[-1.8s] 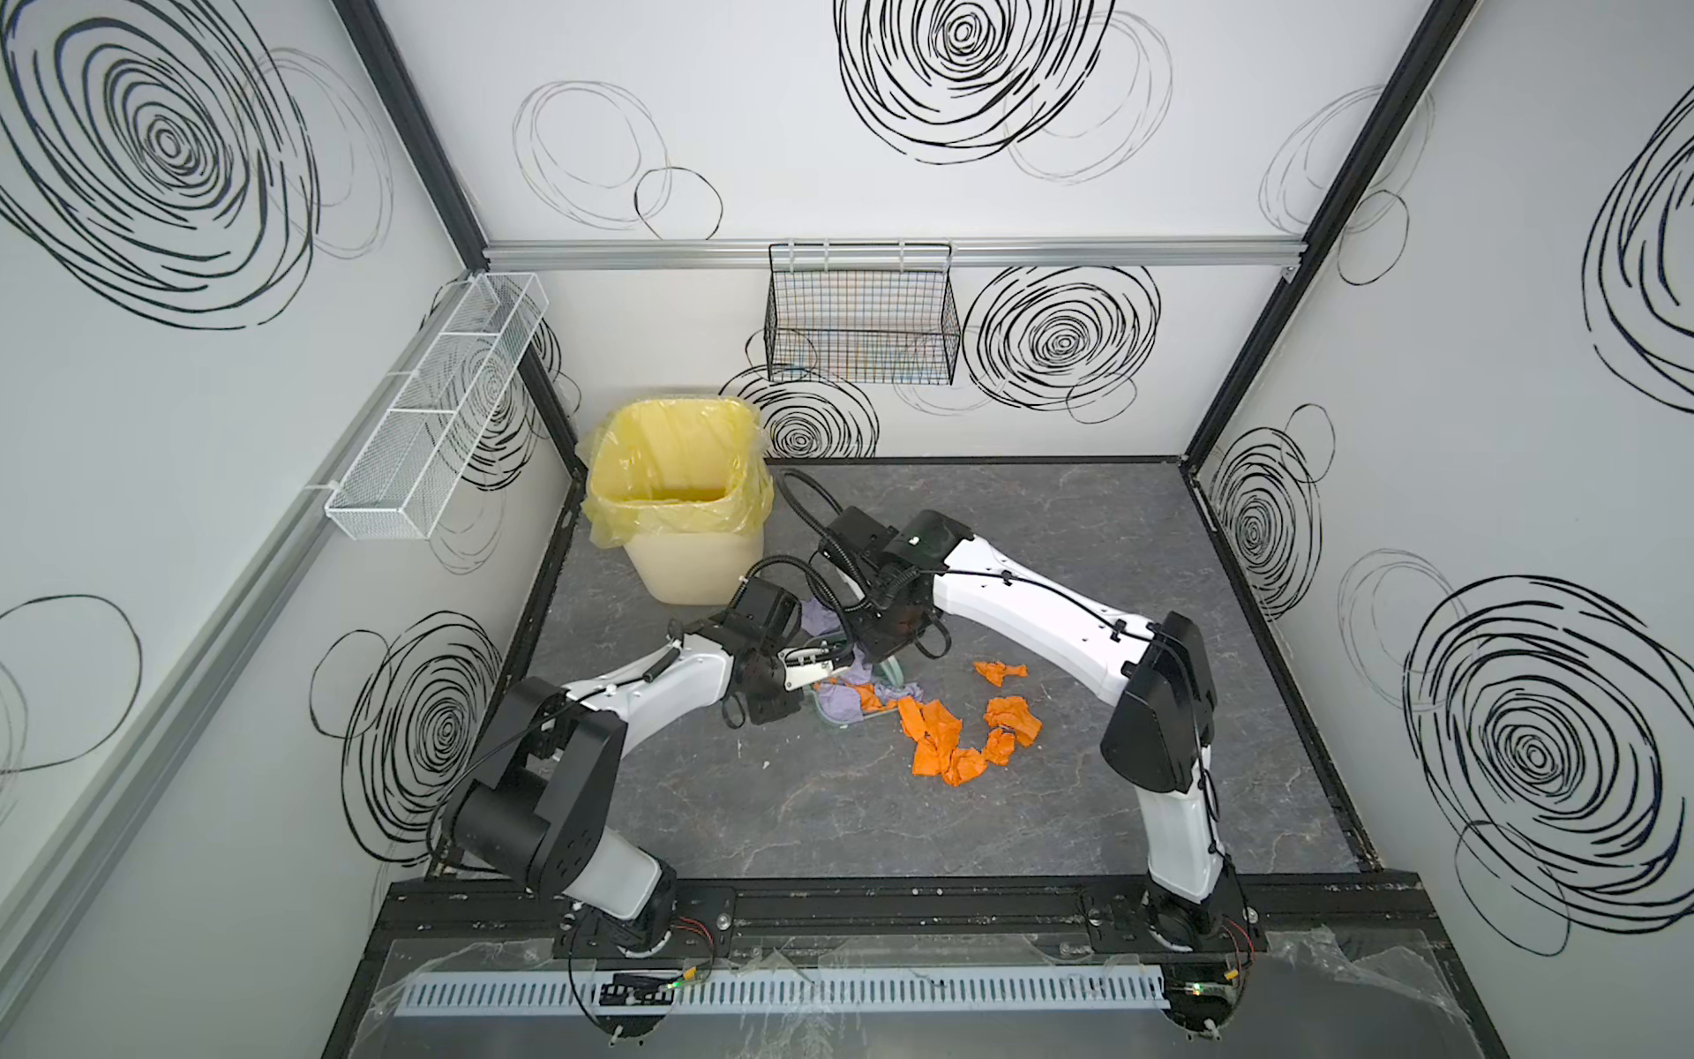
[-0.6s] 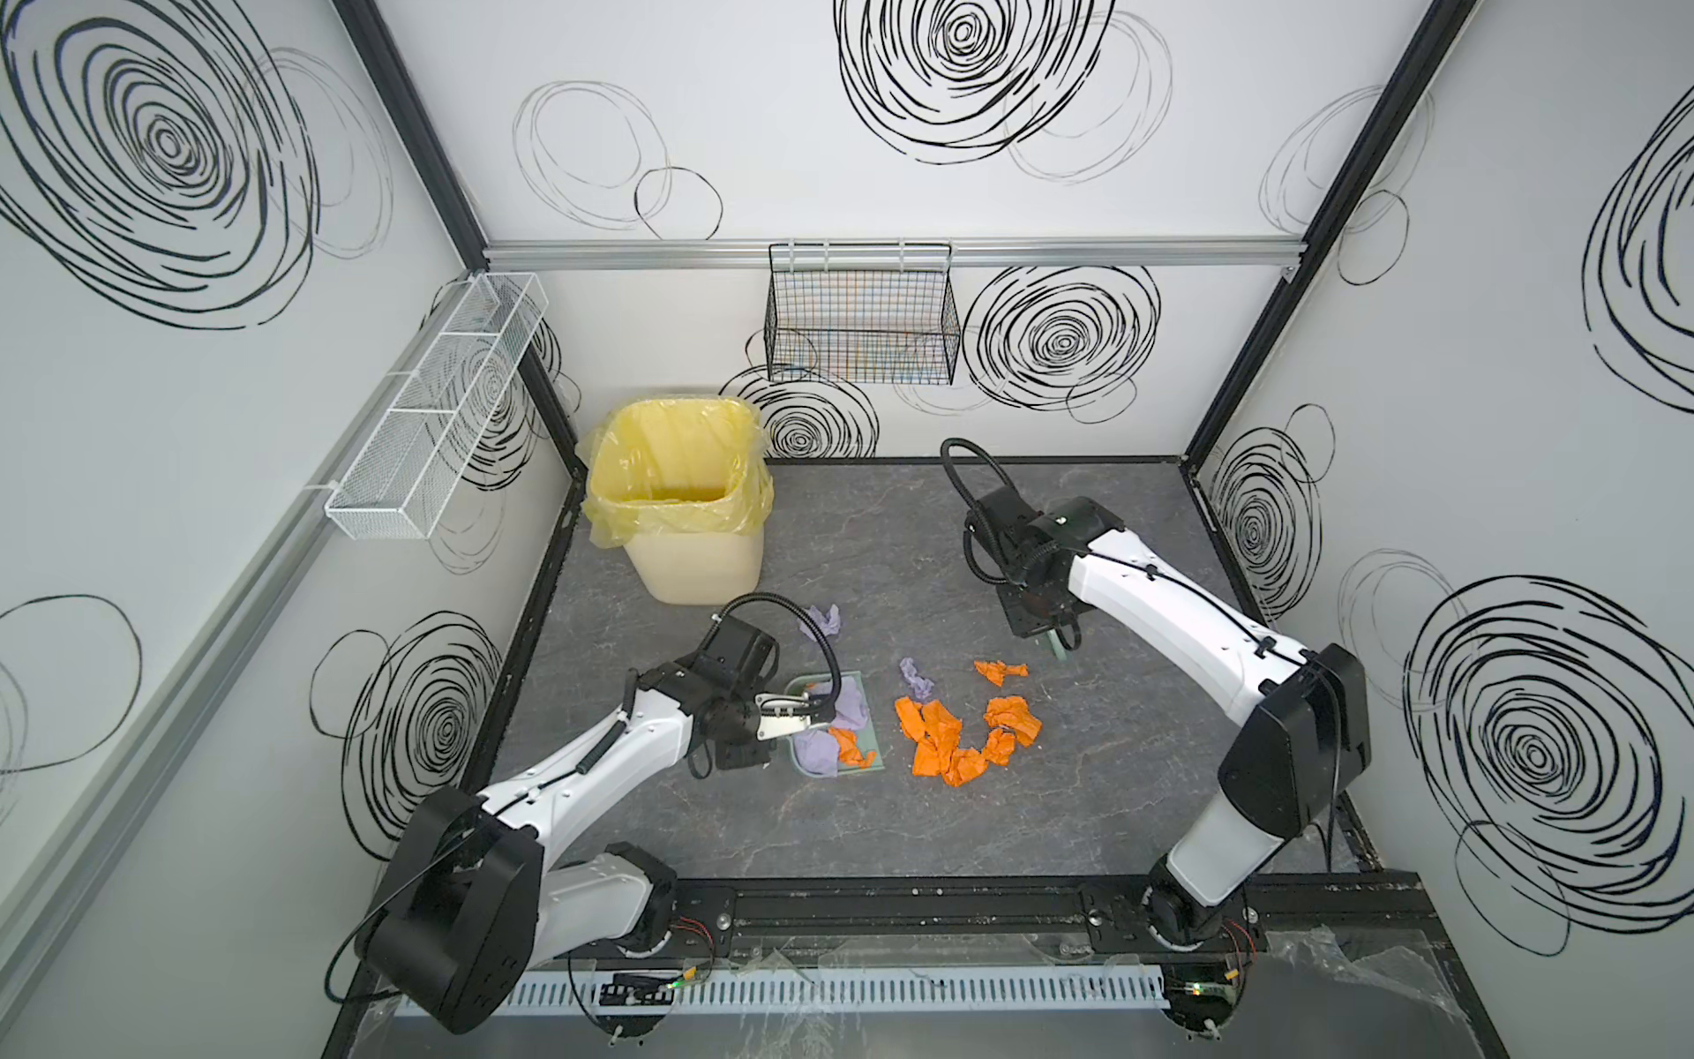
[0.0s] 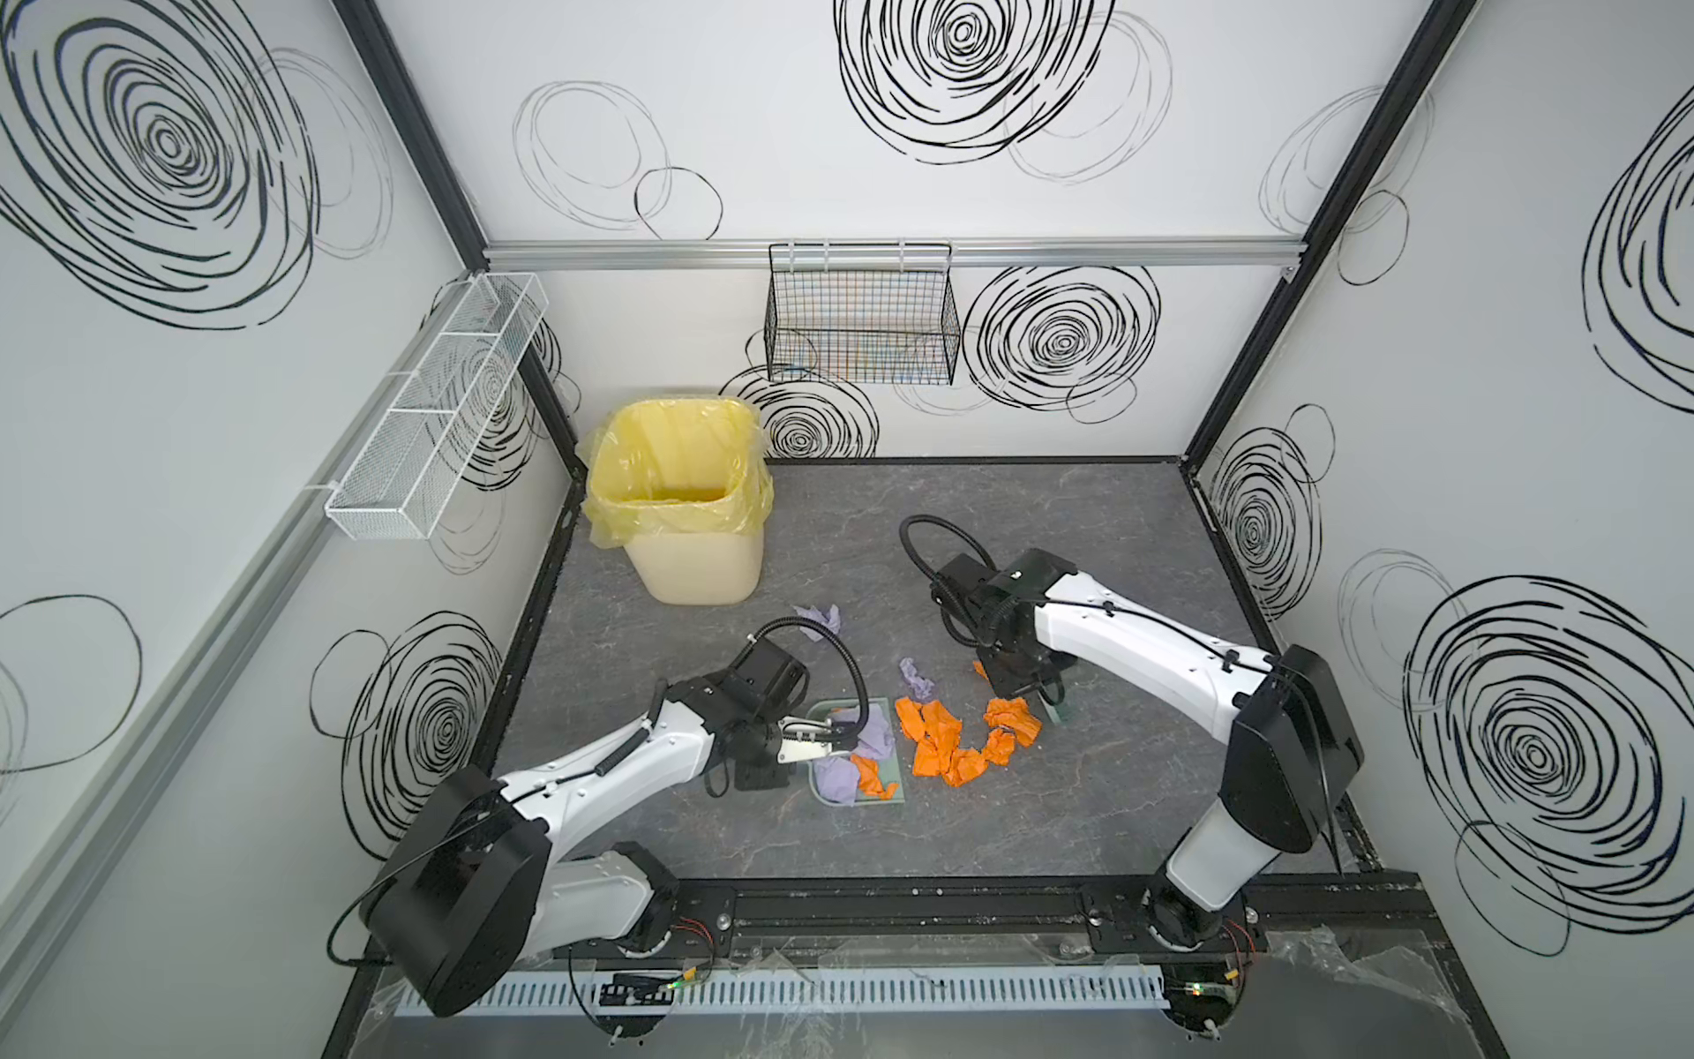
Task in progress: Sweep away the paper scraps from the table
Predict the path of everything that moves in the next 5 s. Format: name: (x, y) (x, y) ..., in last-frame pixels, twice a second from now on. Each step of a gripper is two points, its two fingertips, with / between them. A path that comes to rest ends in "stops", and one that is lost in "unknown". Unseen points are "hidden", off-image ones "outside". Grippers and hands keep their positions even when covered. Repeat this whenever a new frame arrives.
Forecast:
green dustpan: (844, 752) (853, 752) (861, 750) (865, 739) (863, 713) (867, 698) (871, 675) (871, 635) (823, 553) (738, 445) (664, 450)
green hand brush: (1046, 688) (979, 713) (932, 722) (917, 719) (922, 703) (925, 658) (946, 622) (995, 609) stops
round purple paper scrap: (836, 778) (841, 778) (848, 770) (854, 755) (851, 731) (854, 715) (858, 694) (858, 662) (807, 582) (725, 471) (648, 474)
purple paper scrap: (913, 678) (898, 676) (861, 679) (840, 659) (834, 641) stops
orange paper scrap: (868, 776) (875, 774) (880, 767) (879, 755) (879, 731) (885, 716) (890, 694) (892, 657) (844, 577) (760, 463) (686, 469)
large orange paper scrap: (937, 739) (917, 739) (898, 741) (888, 726) (885, 697) (886, 685) (887, 665) (887, 625) (836, 543) (752, 432) (683, 445)
orange paper scrap: (911, 717) (897, 715) (869, 702) (852, 686) (850, 660) (853, 645) (855, 638) hidden (858, 657) stops
orange paper scrap: (1011, 717) (956, 729) (913, 733) (897, 725) (893, 704) (910, 693) (928, 688) stops
thin orange paper scrap: (993, 672) hidden hidden hidden (887, 643) (884, 633) (881, 625) hidden (884, 625) stops
orange paper scrap: (963, 765) (955, 785) (944, 806) stops
small orange paper scrap: (998, 747) (982, 766) (967, 779) stops
robot's left gripper: (789, 746)/(790, 764) (795, 745)/(796, 763) (802, 741)/(803, 758) (808, 729)/(810, 746) (804, 709)/(808, 726) (812, 693)/(817, 708) (811, 688)/(816, 704) (811, 645)/(815, 663) (759, 570)/(766, 588) (672, 463)/(681, 480) (592, 455)/(599, 472)
robot's right gripper: (1031, 680)/(1036, 677) (969, 701)/(974, 699) (924, 706)/(929, 704) (910, 701)/(915, 700) (930, 696)/(936, 694) (930, 666)/(935, 665) (992, 599)/(997, 599) (1009, 615)/(1015, 616) stops

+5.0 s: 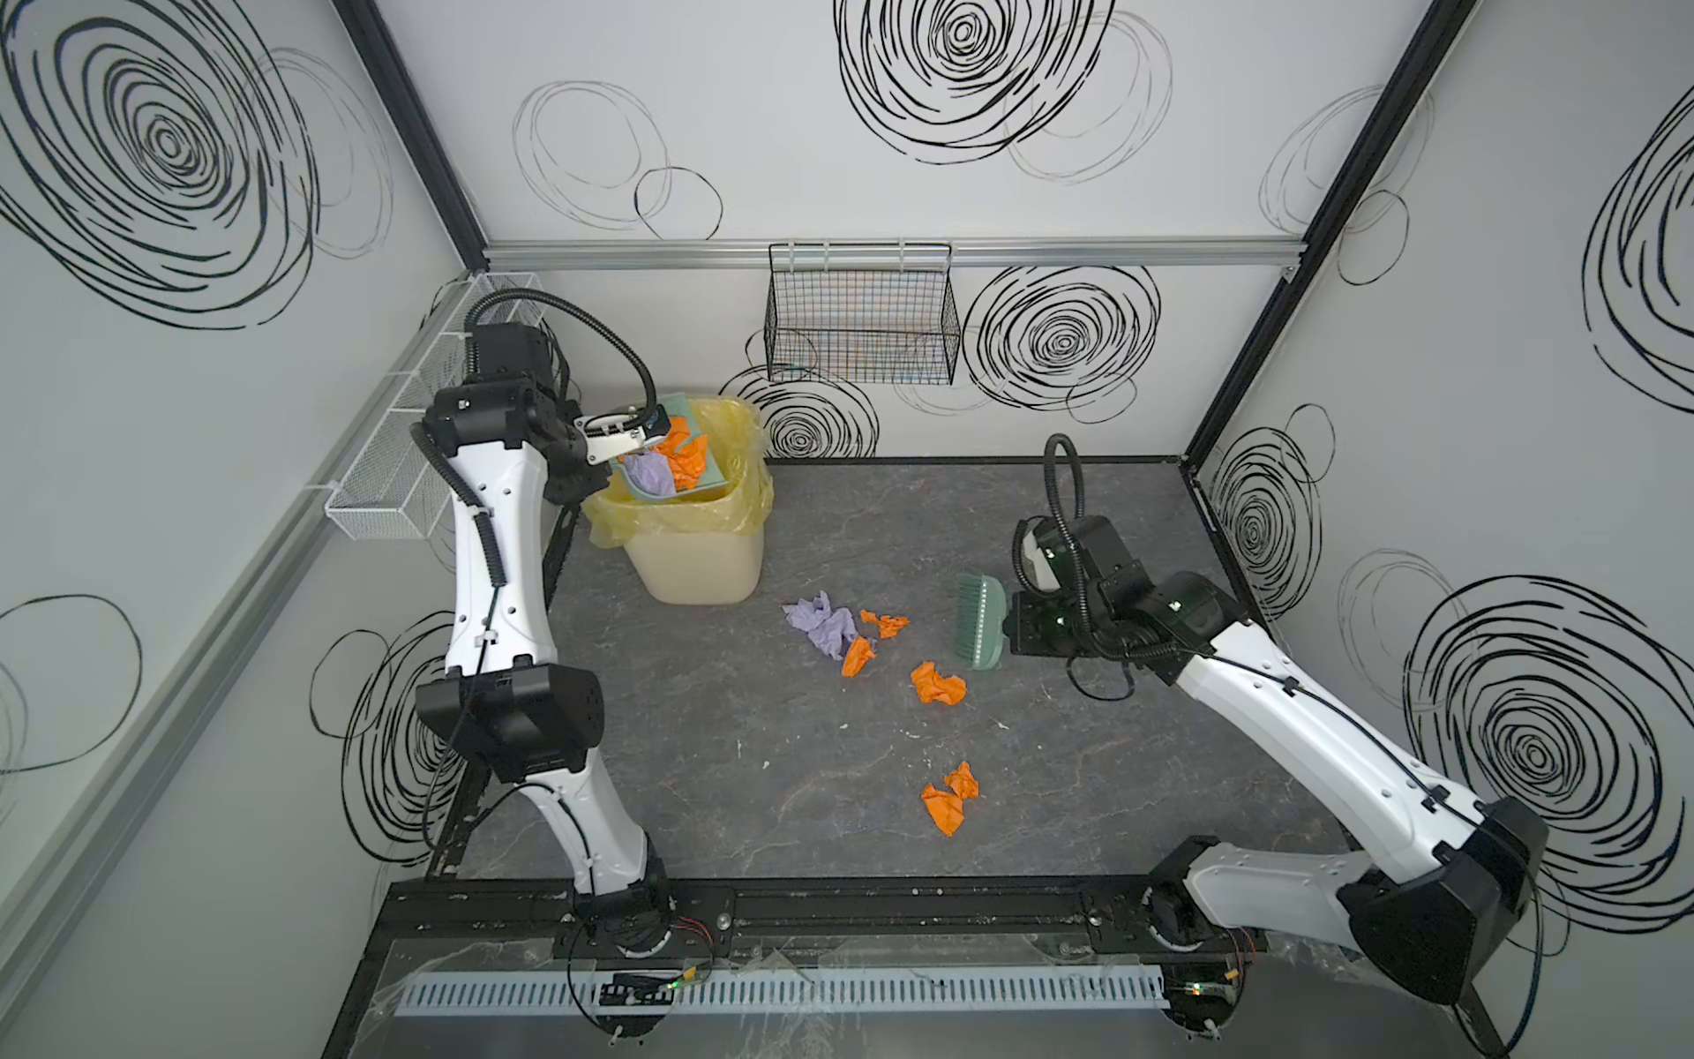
green dustpan: (664, 450) (625, 461) (617, 418) (623, 391) (698, 439) (756, 511) (785, 550) (790, 551) (796, 599) (801, 640) (789, 651)
green hand brush: (993, 622) (985, 617) (894, 596) (829, 592) (879, 655) (919, 696) (960, 739) (999, 774) (992, 720) (1004, 656) (1043, 654)
purple paper scrap: (810, 614) (810, 614) (811, 619) (824, 630) hidden hidden (889, 686) (888, 685) (879, 678) stops
purple paper scrap: (834, 630) (834, 630) (834, 632) (843, 640) (897, 681) hidden hidden (918, 705) (913, 692) stops
large orange paper scrap: (683, 445) (670, 477) hidden hidden hidden hidden hidden hidden hidden hidden hidden
orange paper scrap: (858, 657) (858, 657) (858, 657) (863, 661) (903, 696) hidden hidden (937, 723) (935, 692) (934, 672) (934, 670)
orange paper scrap: (937, 686) (937, 686) (937, 686) (937, 686) (957, 697) hidden hidden (982, 705) (993, 703) stops
orange paper scrap: (942, 810) (942, 810) (942, 810) (942, 810) (942, 810) (942, 810) (945, 814) (948, 813) (944, 756) (951, 720) (956, 715)
small orange paper scrap: (963, 781) (963, 781) (963, 781) (963, 781) (963, 781) (963, 781) (961, 781) (953, 772) (948, 718) (954, 686) (958, 680)
robot's left gripper: (592, 455)/(599, 472) (563, 448)/(564, 466) (562, 406)/(560, 425) (551, 365)/(552, 385) (631, 429)/(633, 450) (720, 525)/(721, 545) (725, 543)/(726, 562) (732, 547)/(734, 566) (737, 594)/(740, 612) (745, 645)/(747, 662) (739, 641)/(738, 658)
robot's right gripper: (1006, 627)/(1012, 627) (998, 623)/(1003, 623) (887, 576)/(891, 578) (839, 591)/(842, 593) (901, 657)/(905, 659) (934, 662)/(937, 664) (1010, 756)/(1015, 755) (1025, 777)/(1030, 777) (1014, 721)/(1018, 721) (1016, 649)/(1020, 650) (1072, 649)/(1078, 649)

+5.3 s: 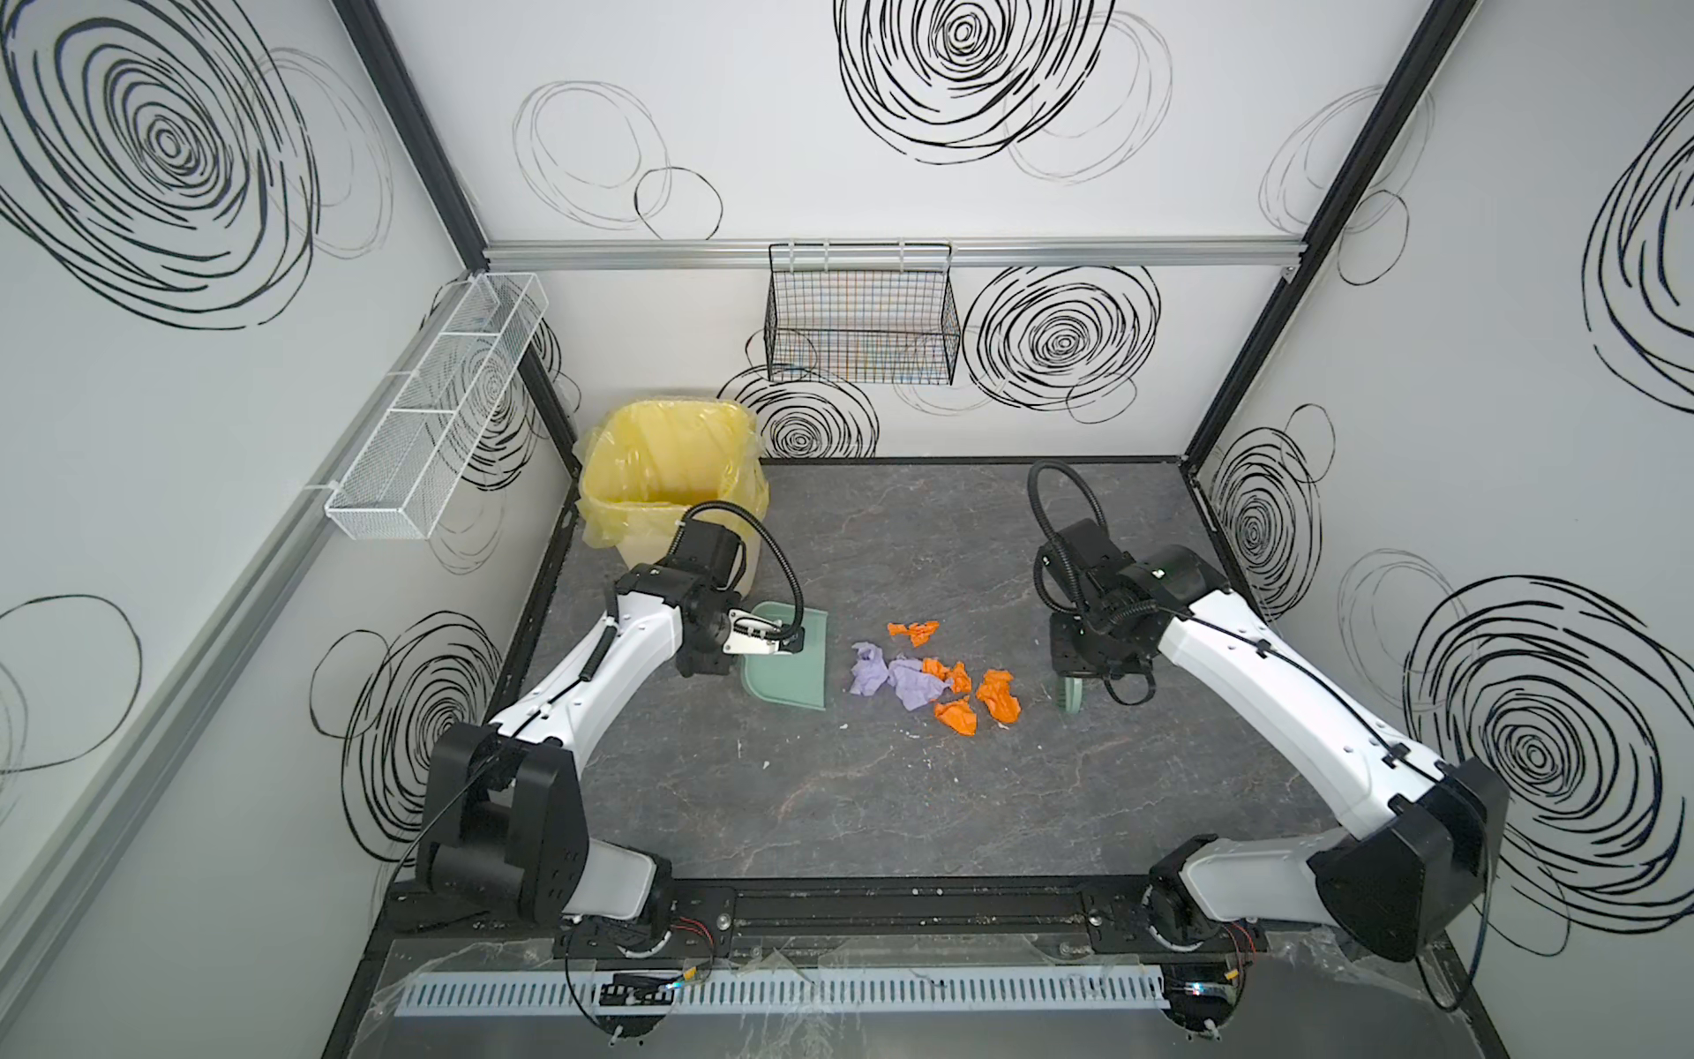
green dustpan: (776, 654) (793, 665) (818, 665) (840, 674) (852, 680) (857, 679) (858, 661) (853, 618) (847, 575) (789, 490) (717, 453)
green hand brush: (1072, 678) (1038, 686) (985, 690) (941, 686) (920, 684) (935, 677) (969, 665) (1002, 668) (1035, 670) stops
purple paper scrap: (871, 670) (868, 670) (864, 670) (854, 682) (845, 694) (851, 695) (855, 680) (850, 639) (844, 598) (778, 514) (712, 474)
purple paper scrap: (913, 683) (911, 685) (906, 688) (884, 698) (872, 703) (878, 704) (884, 690) (883, 648) (881, 606) (823, 514) (757, 471)
orange paper scrap: (934, 670) (926, 666) (911, 660) (889, 663) (881, 667) (881, 664) (877, 642) (866, 599) (855, 556) (786, 474) (717, 442)
orange paper scrap: (998, 696) (981, 693) (953, 687) (917, 684) (894, 683) (894, 681) (896, 659) (893, 613) (889, 567) (829, 474) (757, 434)
small orange paper scrap: (958, 680) (950, 677) (937, 671) (908, 666) (891, 663) (890, 661) (889, 641) (881, 596) (873, 551) (807, 466) (736, 429)
robot's left gripper: (729, 635)/(726, 652) (745, 638)/(742, 653) (771, 642)/(767, 657) (793, 653)/(791, 669) (807, 667)/(806, 683) (814, 675)/(816, 690) (811, 673)/(812, 688) (812, 647)/(815, 663) (790, 580)/(794, 598) (725, 503)/(730, 520) (657, 474)/(664, 489)
robot's right gripper: (1078, 663)/(1084, 663) (1042, 682)/(1047, 681) (980, 678)/(986, 678) (934, 671)/(940, 670) (914, 670)/(919, 670) (937, 661)/(943, 661) (992, 636)/(998, 636) (1039, 642)/(1045, 642) (1042, 654)/(1048, 655) stops

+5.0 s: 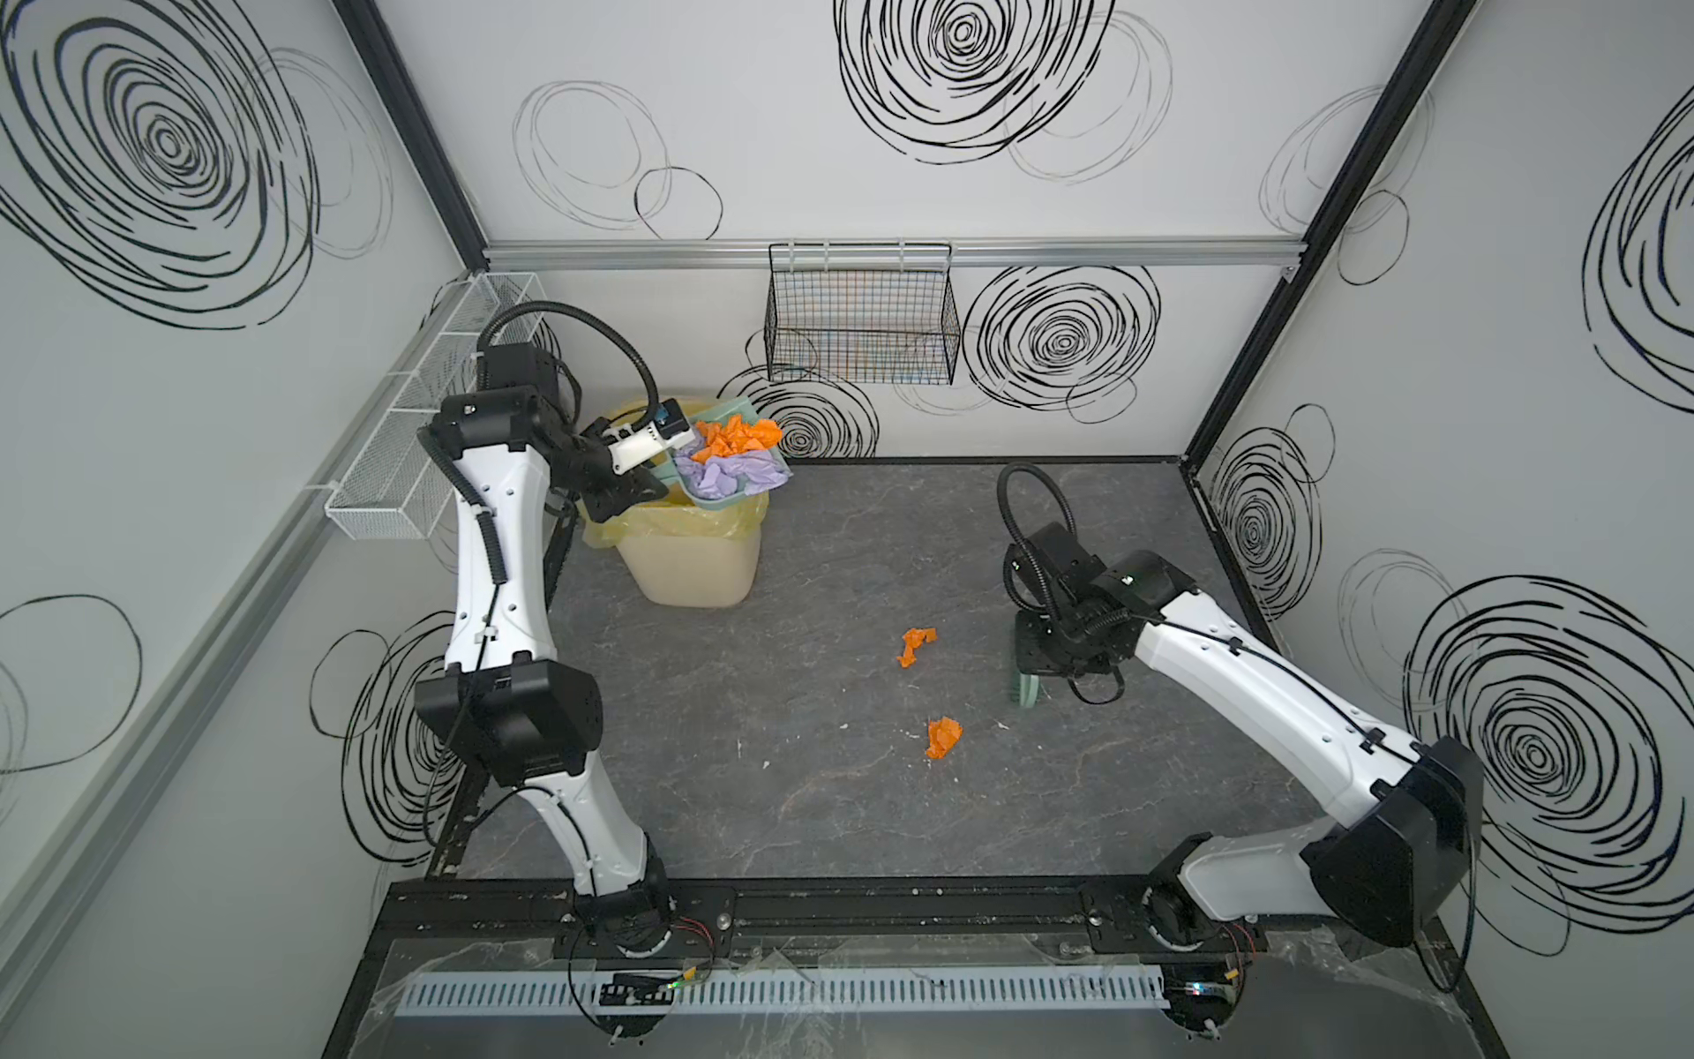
green dustpan: (717, 453) (651, 445) (639, 446) (617, 424) (623, 419) (595, 380) (709, 410) (818, 609) (822, 640) (818, 659) (807, 696)
green hand brush: (1030, 672) (1022, 672) (1019, 675) (1016, 675) (1014, 675) (1003, 667) (971, 604) (932, 571) (939, 616) (950, 667) (1040, 614)
purple paper scrap: (712, 474) (648, 466) (641, 473) (654, 458) hidden hidden hidden hidden hidden hidden hidden
purple paper scrap: (757, 471) (694, 461) (683, 475) (683, 479) hidden hidden hidden hidden hidden hidden hidden
orange paper scrap: (717, 442) (651, 432) (648, 445) hidden hidden hidden hidden hidden hidden hidden hidden
orange paper scrap: (757, 434) (691, 424) (683, 438) (683, 429) (694, 484) stops
thin orange paper scrap: (916, 643) (916, 643) (916, 643) (916, 643) (916, 643) (916, 643) (916, 643) (916, 643) hidden hidden (934, 694)
small orange paper scrap: (736, 429) (670, 421) (664, 434) hidden hidden hidden hidden hidden hidden hidden hidden
robot's left gripper: (657, 474)/(664, 489) (591, 462)/(599, 477) (579, 458)/(584, 475) (567, 407)/(568, 426) (563, 398)/(562, 417) (522, 361)/(523, 382) (638, 414)/(644, 435) (766, 619)/(769, 637) (751, 668)/(756, 685) (757, 667)/(761, 685) (749, 700)/(753, 717)
robot's right gripper: (1037, 659)/(1043, 659) (1030, 659)/(1035, 659) (1027, 660)/(1033, 661) (1026, 663)/(1031, 664) (1025, 666)/(1031, 666) (1011, 659)/(1016, 659) (982, 606)/(988, 607) (953, 568)/(957, 569) (941, 617)/(945, 619) (971, 668)/(975, 669) (1053, 622)/(1059, 623)

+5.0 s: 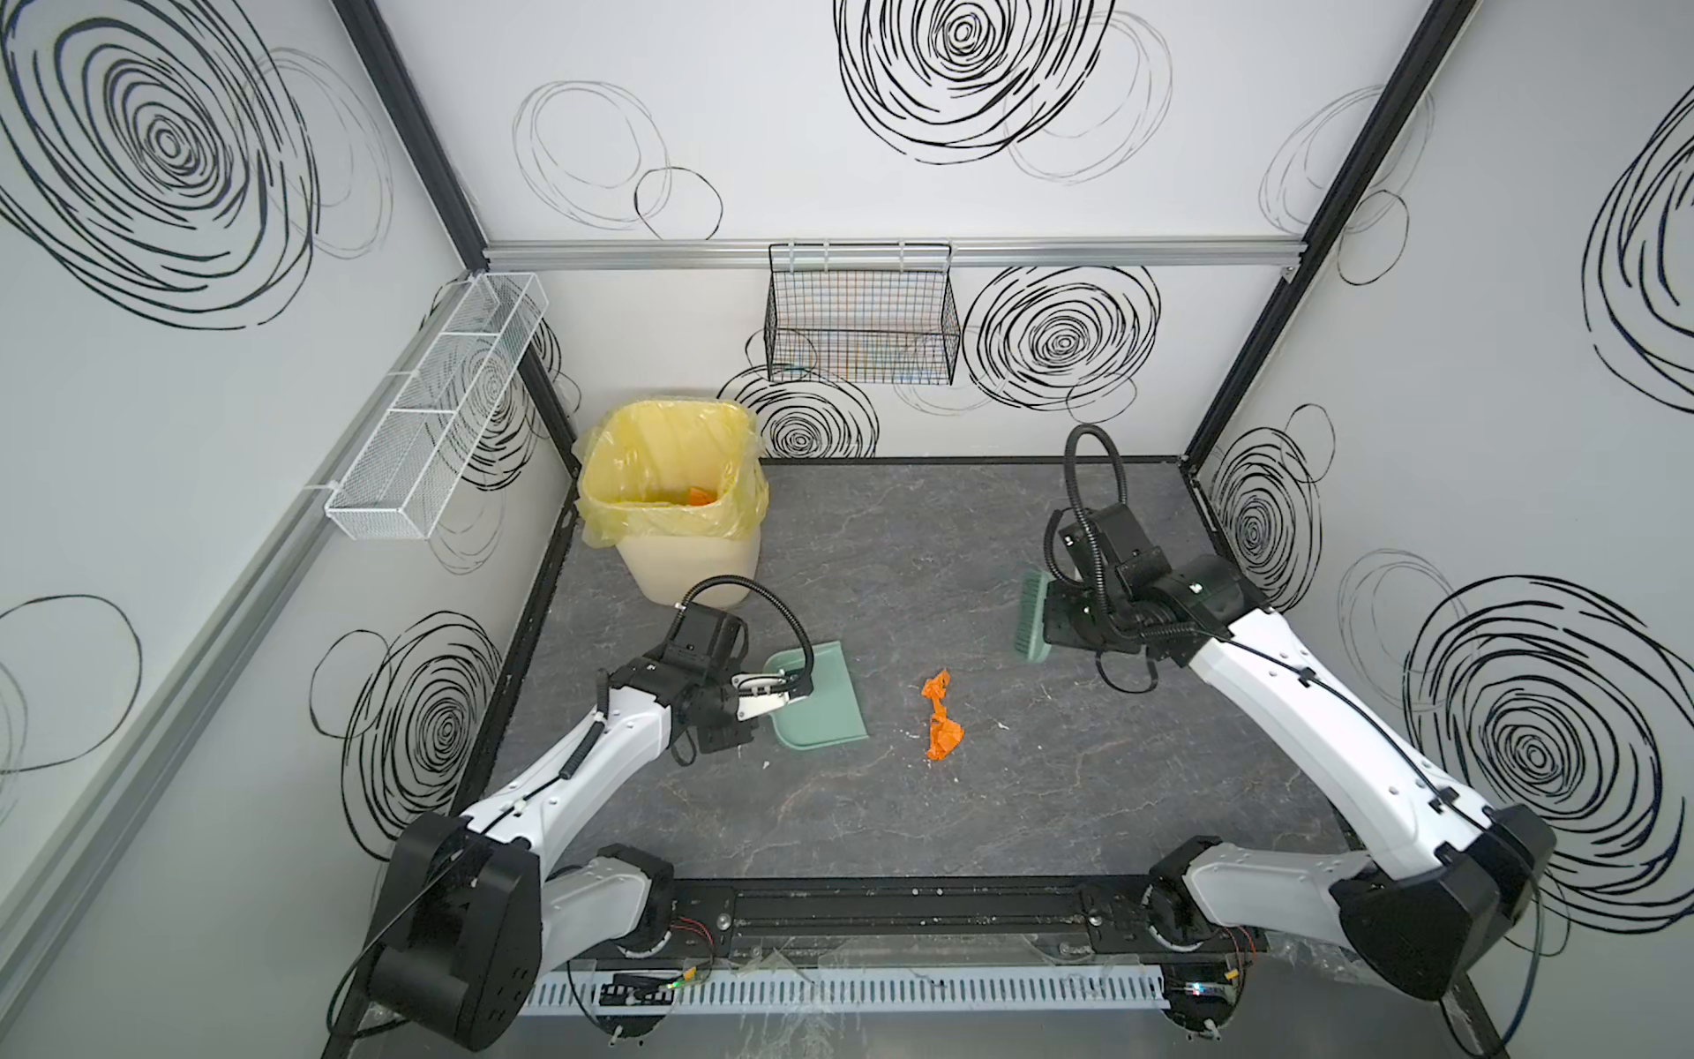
green dustpan: (807, 696) (813, 699) (836, 725) (852, 725) (852, 723) (852, 641) (794, 553) (721, 503) (648, 453) (637, 441) (629, 421)
green hand brush: (1040, 614) (1035, 710) (977, 717) (908, 710) (908, 686) (995, 659) (1003, 670) stops
thin orange paper scrap: (934, 694) (934, 694) (932, 696) (871, 694) (860, 710) (847, 612) (782, 532) (707, 500) (633, 469) (645, 457) (688, 461)
orange paper scrap: (942, 739) (942, 739) (942, 739) (881, 733) (858, 747) (858, 667) (799, 585) (726, 536) (654, 487) (654, 473) (683, 476)
robot's left gripper: (749, 700)/(753, 717) (757, 702)/(760, 719) (781, 722)/(782, 740) (794, 720)/(795, 737) (795, 719)/(797, 736) (791, 652)/(796, 669) (719, 550)/(726, 568) (621, 480)/(629, 499) (575, 461)/(582, 479) (578, 435)/(581, 454) (569, 409)/(569, 428)
robot's right gripper: (1053, 622)/(1059, 623) (1036, 696)/(1042, 695) (969, 704)/(975, 703) (910, 697)/(915, 696) (920, 680)/(926, 679) (1009, 661)/(1015, 661) (1017, 673)/(1022, 673) stops

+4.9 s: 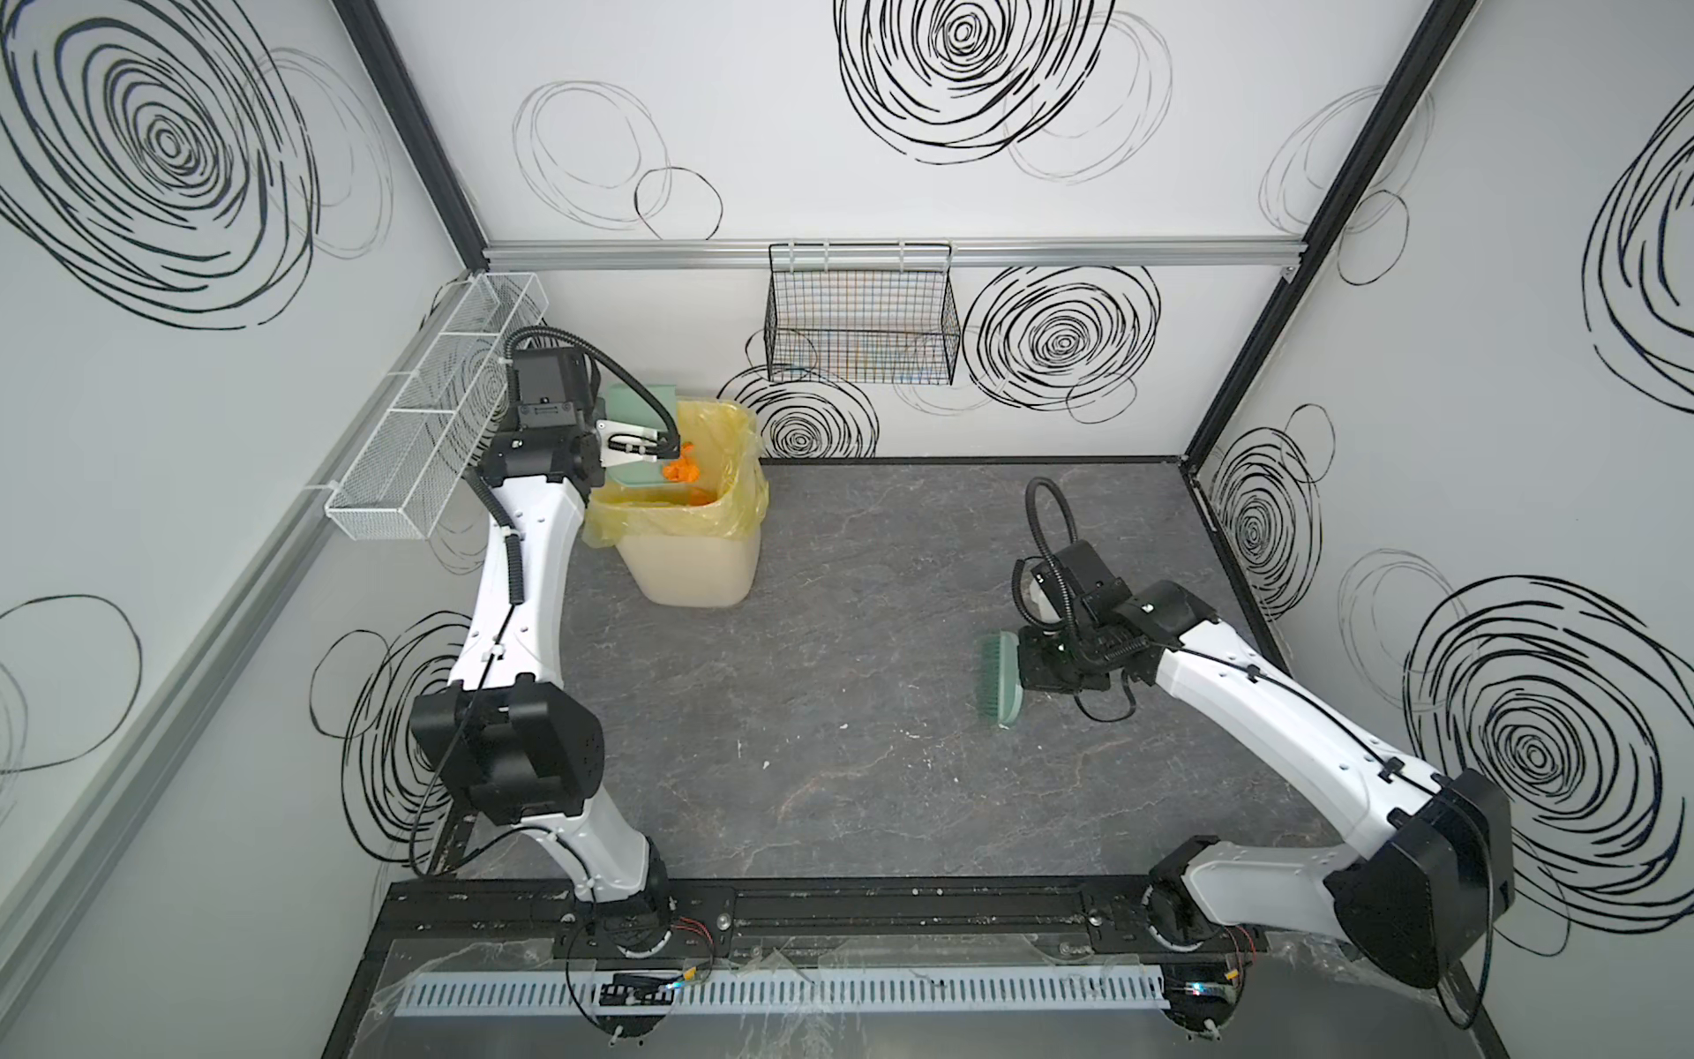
green dustpan: (633, 437) (614, 357) (775, 493) (828, 612) (842, 642) stops
green hand brush: (1006, 675) (1008, 672) (1027, 625) (1032, 585) (1037, 607) (1034, 614) (1032, 623) stops
thin orange paper scrap: (683, 455) (707, 484) hidden (707, 484) stops
orange paper scrap: (678, 471) (704, 495) hidden (704, 495) stops
robot's left gripper: (574, 421)/(574, 439) (550, 347)/(554, 368) (717, 520)/(722, 539) (777, 645)/(782, 662) (790, 651)/(795, 666) (796, 653)/(803, 670) (806, 644)/(818, 677) (770, 588)/(797, 628) (689, 570)/(746, 593) (685, 618)/(746, 634) (674, 600)/(736, 609)
robot's right gripper: (1024, 674)/(1029, 674) (1024, 671)/(1030, 672) (1044, 616)/(1048, 618) (1056, 591)/(1059, 594) (1058, 615)/(1061, 618) (1059, 624)/(1063, 630) (1057, 643)/(1075, 661) (1070, 660)/(1097, 683) (1124, 575)/(1183, 608) (1132, 619)/(1198, 643) (1130, 621)/(1198, 641)

